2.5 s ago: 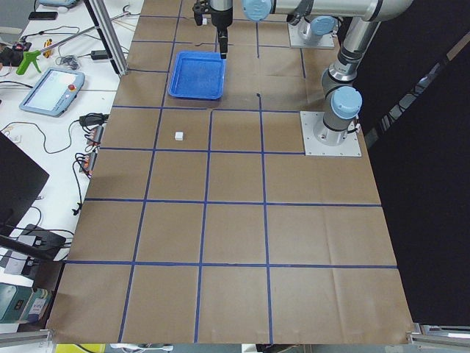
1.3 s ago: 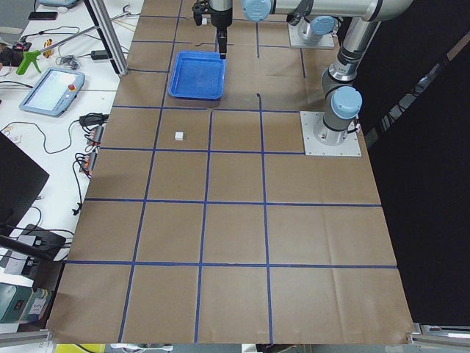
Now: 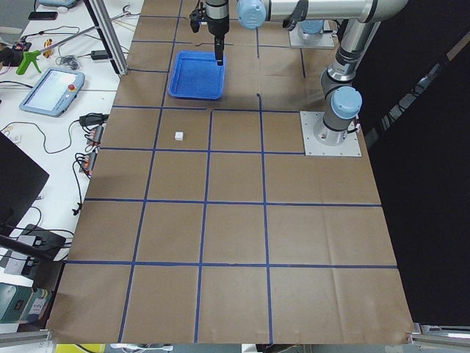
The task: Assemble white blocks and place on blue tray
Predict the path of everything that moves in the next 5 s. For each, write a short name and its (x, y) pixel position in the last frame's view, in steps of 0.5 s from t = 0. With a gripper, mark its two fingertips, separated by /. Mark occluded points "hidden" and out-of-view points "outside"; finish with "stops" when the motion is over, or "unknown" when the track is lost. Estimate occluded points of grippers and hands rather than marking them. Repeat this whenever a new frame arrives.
white block: (179, 136) (179, 136) (179, 136) (179, 136) (179, 136) (179, 136) (180, 123) (181, 102) (189, 79) (193, 75) (198, 71)
robot's left gripper: (220, 68)/(222, 53) (205, 86)/(210, 71) (186, 115)/(190, 99) (178, 135)/(181, 119) (176, 142)/(179, 127) (178, 141)/(180, 131) (178, 136)/(180, 130) (181, 109)/(182, 103) (191, 78)/(193, 74) (205, 68)/(211, 65) (201, 70)/(208, 69)
robot's right gripper: outside outside outside outside (209, 13)/(195, 13) (210, 22)/(196, 22) (213, 22)/(199, 21) (214, 22)/(201, 22) (211, 22)/(202, 22) (209, 22)/(204, 21) (205, 17)/(200, 17)

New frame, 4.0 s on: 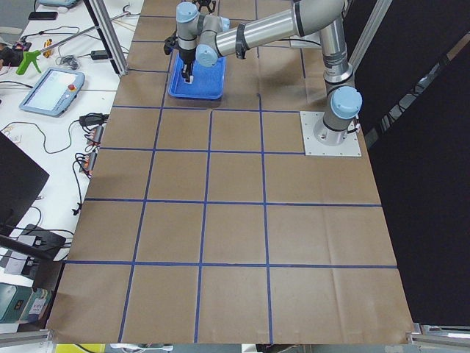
white block: (189, 79) (193, 75) (198, 71) (200, 75) (201, 80) stops
white block: hidden hidden hidden hidden hidden (207, 10) hidden hidden hidden hidden (198, 66)
robot's left gripper: (191, 78)/(193, 74) (205, 68)/(211, 65) (201, 70)/(208, 69) (196, 72)/(202, 73) (198, 80)/(205, 81) (198, 80)/(204, 81) (198, 81)/(206, 81) (194, 77)/(209, 76) (204, 71)/(219, 66) (219, 60)/(227, 51) (221, 47)/(223, 33)
robot's right gripper: (211, 22)/(202, 22) (209, 22)/(204, 21) (205, 17)/(200, 17) (206, 11)/(200, 10) (210, 9)/(204, 8) (212, 10)/(206, 10) (213, 13)/(207, 13) (210, 20)/(204, 20) (205, 36)/(199, 35) (204, 55)/(198, 54) (203, 65)/(197, 64)

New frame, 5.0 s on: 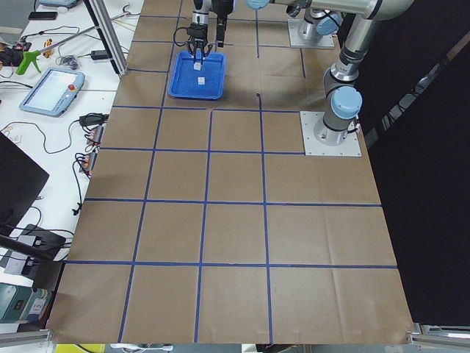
white block: (198, 66) (199, 69) (201, 73) (202, 75) stops
robot's left gripper: (221, 47)/(223, 33) (219, 47)/(220, 31) (217, 44)/(217, 29) (214, 43)/(215, 27) (215, 43)/(215, 27) (215, 43)/(215, 26) (217, 44)/(216, 27) stops
robot's right gripper: (203, 65)/(197, 64) (203, 70)/(197, 69) (205, 73)/(199, 72) (207, 75)/(201, 74) (207, 75)/(201, 74) (208, 76)/(202, 75) (208, 76)/(202, 76) (208, 76)/(202, 76) (208, 77)/(201, 76) (213, 75)/(197, 73) (212, 73)/(196, 70)

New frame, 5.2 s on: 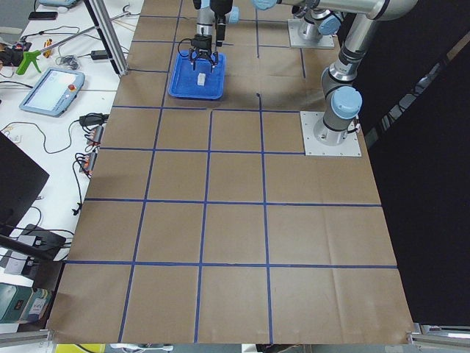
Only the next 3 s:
robot's right gripper: (211, 70)/(196, 68) (214, 52)/(198, 49) (216, 27)/(205, 20) (221, 1)/outside outside stops

